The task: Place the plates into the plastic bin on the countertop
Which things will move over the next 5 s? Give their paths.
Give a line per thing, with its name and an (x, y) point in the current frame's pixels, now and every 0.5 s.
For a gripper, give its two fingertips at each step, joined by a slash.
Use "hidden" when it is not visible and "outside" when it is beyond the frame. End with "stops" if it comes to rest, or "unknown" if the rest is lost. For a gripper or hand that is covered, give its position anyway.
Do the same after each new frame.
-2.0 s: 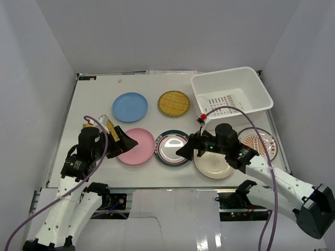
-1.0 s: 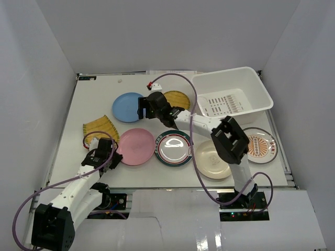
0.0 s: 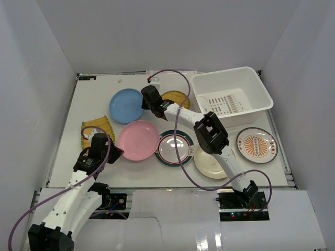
blue plate: (127, 106) (224, 55) (223, 95) (223, 104) (223, 104) hidden hidden hidden hidden hidden hidden
pink plate: (138, 140) (152, 118) (187, 93) (217, 93) (224, 104) stops
round woven yellow plate: (174, 104) (174, 104) (174, 104) (174, 104) (174, 104) (174, 104) (174, 104) (173, 102) (166, 83) (174, 62) (208, 90)
robot's left gripper: (122, 151)/(122, 151) (134, 127)/(134, 127) (167, 96)/(167, 96) (199, 91)/(199, 91) (202, 88)/(216, 86) (128, 104)/(141, 97) (108, 161)/(116, 146) (104, 168)/(111, 152) (102, 166)/(109, 150) (102, 162)/(107, 147) (103, 159)/(108, 144)
robot's right gripper: (144, 101)/(144, 101) (242, 62)/(243, 62) (236, 94)/(242, 96) (266, 82)/(267, 83) (247, 78)/(253, 81) (171, 106)/(178, 103) (156, 124)/(167, 115) (162, 115)/(168, 105) (162, 108)/(162, 108) (167, 63)/(168, 63) (214, 85)/(214, 84)

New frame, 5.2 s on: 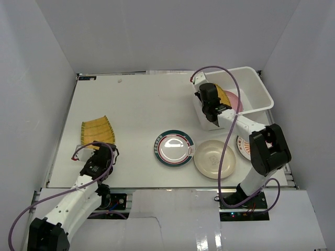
round woven yellow plate: (219, 99) (222, 106) stops
oblong woven yellow plate: (97, 135) (97, 135) (100, 133) (106, 127) (130, 111) (155, 109) (177, 99) (227, 91) (220, 100) stops
robot's left gripper: (103, 161)/(109, 145) (101, 156)/(104, 142) (102, 150)/(103, 147) (102, 144)/(102, 143) (121, 126)/(122, 125) (138, 119)/(139, 118) (142, 119)/(148, 114) (147, 143)/(156, 138) (152, 150)/(161, 147) (158, 147)/(159, 147) (157, 147)/(158, 146)
robot's right gripper: (211, 94)/(212, 94) (191, 93)/(207, 88) (149, 127)/(160, 122) (141, 132)/(153, 128) (156, 104)/(167, 102) (167, 111)/(174, 110) (187, 94)/(187, 94) (233, 94)/(233, 95) (233, 86)/(244, 94) (255, 110)/(265, 120) (269, 144)/(274, 159)

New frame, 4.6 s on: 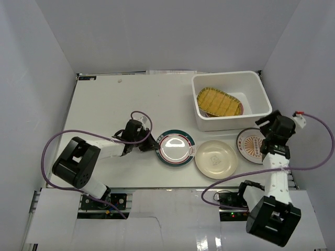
green-rimmed white plate: (175, 148) (172, 148) (170, 147) (171, 146) (172, 146) (175, 143) (181, 129) (189, 106) (207, 90) (219, 98) (218, 102)
orange sunburst plate: (257, 145) (260, 146) (260, 146) (259, 146) (259, 142) (278, 123) (253, 98) (220, 94) (216, 101) stops
robot's left gripper: (158, 147)/(159, 147) (157, 147)/(158, 146) (154, 145)/(155, 145) (154, 145)/(155, 144) (155, 145)/(156, 144) (157, 138)/(158, 138) (161, 132)/(162, 132) (168, 103)/(169, 103) (187, 86)/(188, 86) (201, 88)/(210, 86) (183, 83)/(197, 82)
robot's right gripper: (262, 118)/(271, 130) (267, 146)/(272, 161) (264, 143)/(269, 160) (270, 147)/(275, 164) (265, 156)/(266, 159) (286, 140)/(286, 140) (281, 95)/(281, 95) (232, 96)/(233, 97) (258, 81)/(261, 83) (248, 102)/(253, 106) (231, 134)/(241, 143)

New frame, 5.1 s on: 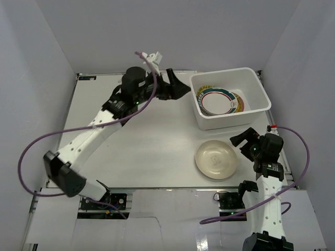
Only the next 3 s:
cream plate: (216, 159) (214, 159) (203, 134) (189, 102) (212, 93) (217, 100) (217, 100)
robot's left gripper: (176, 88)/(190, 88) (147, 126)/(162, 130) (134, 120)/(150, 123) (117, 119)/(135, 117) (124, 120)/(142, 120) (129, 120)/(147, 121) (116, 108)/(132, 111)
robot's right gripper: (231, 138)/(242, 148) (229, 154)/(238, 162) (213, 165)/(214, 165) (206, 112)/(206, 112) (239, 100)/(240, 101) (234, 82)/(249, 89) (239, 105)/(256, 100)

